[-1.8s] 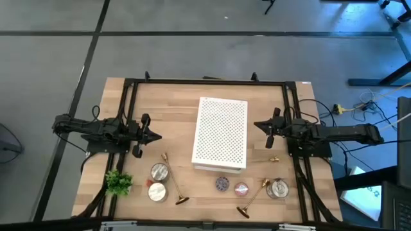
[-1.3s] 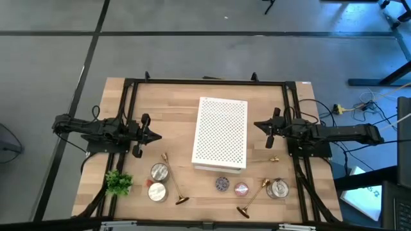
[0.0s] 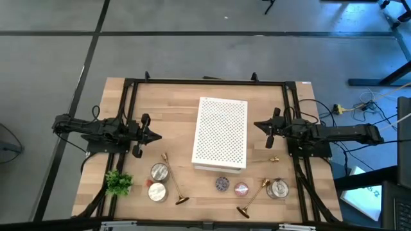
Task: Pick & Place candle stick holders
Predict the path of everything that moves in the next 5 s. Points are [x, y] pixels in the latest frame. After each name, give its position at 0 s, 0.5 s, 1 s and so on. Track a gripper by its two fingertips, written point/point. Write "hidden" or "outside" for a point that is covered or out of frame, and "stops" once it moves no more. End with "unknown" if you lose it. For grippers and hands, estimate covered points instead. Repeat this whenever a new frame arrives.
robot's left gripper: [162, 138]/[162, 138] [162, 138]/[162, 138] [162, 138]/[162, 138] [162, 138]/[162, 138] [161, 133]/[161, 134] [151, 138]/[151, 138] [158, 142]/[158, 142] [170, 143]/[170, 143] [171, 145]/[170, 145] [165, 176]/[165, 176] [179, 170]/[179, 171]

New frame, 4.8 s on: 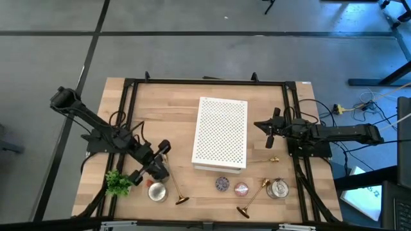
robot's left gripper: [171, 175]/[171, 175] [178, 172]/[178, 173] [170, 173]/[170, 173] [163, 184]/[163, 187] [157, 171]/[158, 179] [152, 163]/[155, 175] [153, 162]/[155, 174] [155, 160]/[157, 173] [159, 160]/[160, 172] stops
robot's right gripper: [254, 123]/[254, 123] [254, 123]/[254, 123] [254, 123]/[254, 123] [254, 123]/[254, 123] [254, 123]/[254, 123] [254, 123]/[254, 123] [259, 115]/[259, 115] [280, 120]/[280, 120] [264, 108]/[264, 108] [252, 110]/[253, 110] [245, 110]/[245, 110]

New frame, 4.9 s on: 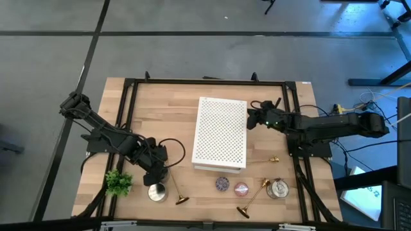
robot's left gripper: [159, 160]/[160, 172] [159, 160]/[160, 173] [159, 160]/[160, 173] [160, 162]/[161, 175] [160, 163]/[160, 177] [161, 164]/[161, 177] [161, 163]/[161, 177] [160, 165]/[160, 178] [150, 163]/[150, 175] [159, 170]/[157, 182] [161, 164]/[160, 180]
robot's right gripper: [246, 110]/[246, 110] [244, 110]/[244, 110] [243, 120]/[243, 120] [247, 146]/[247, 146] [237, 147]/[237, 147] [238, 157]/[238, 157] [229, 153]/[228, 152] [228, 149]/[226, 137] [230, 164]/[226, 142] [232, 159]/[233, 138] [234, 161]/[236, 139]

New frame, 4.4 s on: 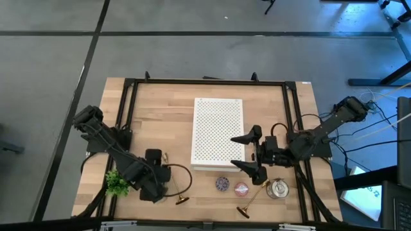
robot's left gripper: [159, 169]/[158, 181] [162, 166]/[161, 180] [162, 158]/[164, 174] [161, 165]/[166, 181] [158, 163]/[169, 175] [156, 166]/[166, 178] [155, 166]/[165, 178] [156, 164]/[165, 177] [154, 162]/[163, 175] [154, 162]/[164, 176] [151, 159]/[160, 174]
robot's right gripper: [231, 160]/[231, 139] [234, 161]/[236, 139] [235, 148]/[243, 129] [237, 148]/[245, 129] [248, 162]/[253, 140] stops

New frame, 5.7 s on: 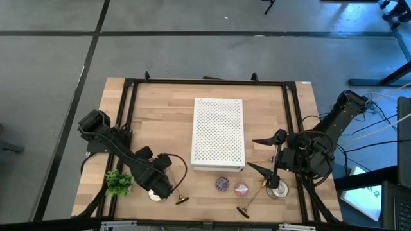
robot's left gripper: [151, 158]/[160, 173] [150, 160]/[160, 173] [154, 164]/[164, 177] [151, 159]/[163, 171] [147, 164]/[159, 175] [147, 165]/[159, 177] [148, 164]/[161, 176] stops

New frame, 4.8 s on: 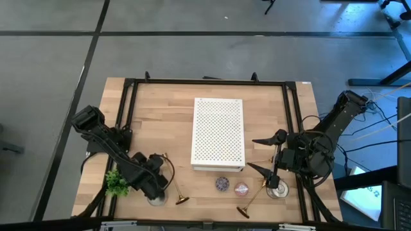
ribbed glass candle jar with silver lid: hidden hidden hidden hidden hidden hidden [192, 160] [198, 155] [200, 155] [203, 147] [211, 148]
robot's left gripper: [150, 164]/[161, 176] [149, 164]/[160, 176] [149, 168]/[160, 178] [154, 162]/[164, 171] [166, 152]/[172, 163] [180, 149]/[180, 165] [204, 151]/[199, 167] [208, 149]/[201, 164] [209, 149]/[203, 164] [211, 140]/[207, 154] [220, 142]/[214, 155]
robot's right gripper: [248, 163]/[253, 141] [248, 163]/[253, 141] [248, 163]/[253, 141] [248, 163]/[253, 141] [248, 163]/[253, 141] [247, 168]/[251, 145] [232, 165]/[236, 147] [225, 165]/[230, 147] [223, 167]/[228, 148] [222, 167]/[228, 145] [221, 161]/[228, 140]

